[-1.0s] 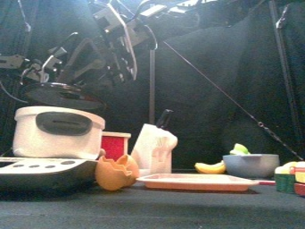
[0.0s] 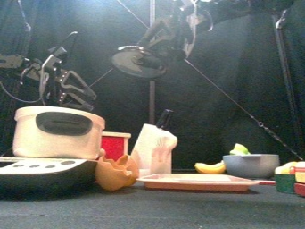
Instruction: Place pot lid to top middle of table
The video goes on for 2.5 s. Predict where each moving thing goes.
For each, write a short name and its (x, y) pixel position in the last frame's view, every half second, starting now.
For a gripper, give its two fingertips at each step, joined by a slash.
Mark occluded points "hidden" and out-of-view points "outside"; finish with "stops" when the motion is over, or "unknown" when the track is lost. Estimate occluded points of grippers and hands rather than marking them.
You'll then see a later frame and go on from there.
dark round pot lid: (139, 63) (164, 84) (174, 111) (166, 146) (163, 162) (163, 168)
robot's left gripper: (88, 103)/(90, 89) (88, 102)/(90, 88) (89, 97)/(90, 83) stops
robot's right gripper: (138, 46)/(141, 59) (167, 62)/(171, 70) (175, 106)/(182, 110) (169, 140)/(176, 142) (170, 151)/(178, 152) (169, 151)/(180, 153)

